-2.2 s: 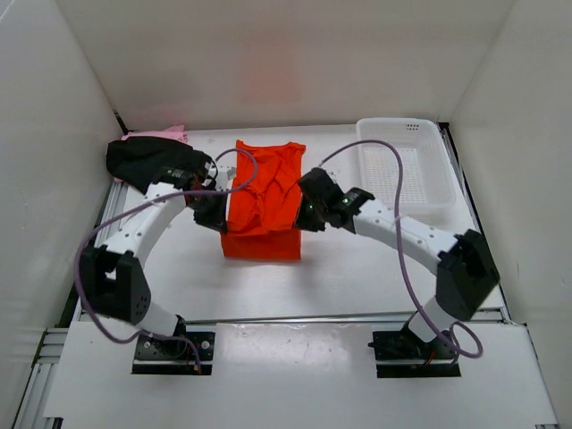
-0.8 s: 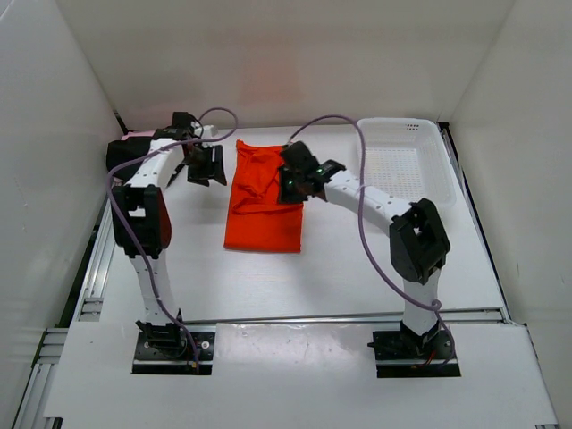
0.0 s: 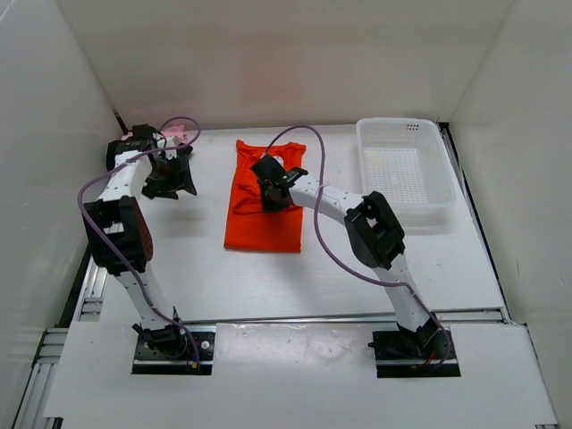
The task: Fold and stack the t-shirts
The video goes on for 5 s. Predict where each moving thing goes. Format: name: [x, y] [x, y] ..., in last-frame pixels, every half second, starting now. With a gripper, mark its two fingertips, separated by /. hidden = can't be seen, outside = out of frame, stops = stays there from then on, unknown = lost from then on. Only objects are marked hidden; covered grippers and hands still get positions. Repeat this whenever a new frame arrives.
orange t-shirt: [265, 198] [265, 198] [265, 198] [265, 198] [265, 198] [265, 198] [265, 198] [263, 204] [258, 221] [255, 243] [253, 239]
robot's left gripper: [177, 197]/[196, 193] [175, 197]/[194, 193] [177, 199]/[196, 194] [177, 200]/[196, 195] [179, 204]/[198, 199] [213, 238]/[234, 237] [223, 243]/[231, 243] [226, 244]/[227, 244] [210, 253]/[211, 254] [211, 240]/[212, 240] [216, 212]/[217, 213]
robot's right gripper: [269, 209]/[270, 209] [268, 188]/[268, 188] [264, 222]/[264, 222] [269, 211]/[269, 211] [271, 187]/[271, 187] [285, 208]/[304, 211] [285, 245]/[303, 250] [289, 248]/[289, 248] [287, 268]/[287, 268] [293, 263]/[293, 263] [294, 231]/[294, 231]

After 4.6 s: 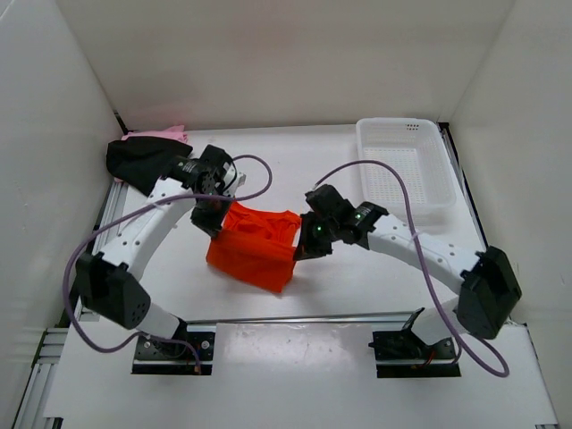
orange t-shirt: [255, 247] [253, 238] [254, 237] [256, 234] [259, 229] [259, 229] [259, 229] [222, 192] [185, 156] [148, 152] [139, 156]
robot's left gripper: [213, 235]/[215, 236] [218, 211]/[220, 211] [201, 178]/[222, 180] [218, 213]/[235, 215] [200, 205]/[227, 205] [213, 237]/[237, 234] [232, 235]/[234, 235] [195, 176]/[197, 176] [157, 134]/[160, 134] [114, 141]/[117, 140] [90, 159]/[116, 152]
robot's right gripper: [295, 257]/[295, 257] [295, 229]/[295, 229] [292, 196]/[304, 200] [278, 228]/[278, 228] [281, 204]/[292, 207] [287, 231]/[301, 234] [287, 235]/[299, 238] [300, 228]/[315, 231] [309, 235]/[324, 238] [311, 238]/[326, 240] [309, 232]/[325, 234]

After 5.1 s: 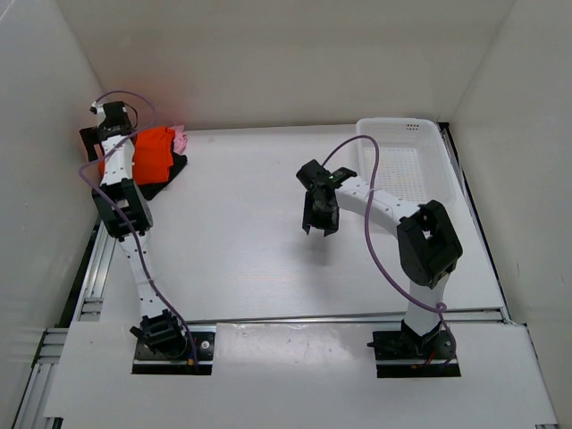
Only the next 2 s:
robot's left gripper: [90, 160]/[115, 153] [134, 131]/[168, 128] [152, 227]/[186, 232] [131, 275]/[167, 276] [128, 287]/[165, 284]
robot's right gripper: [309, 232]/[325, 234] [306, 233]/[322, 234] [330, 236]/[351, 239] [353, 260]/[375, 267] [355, 263]/[378, 270]

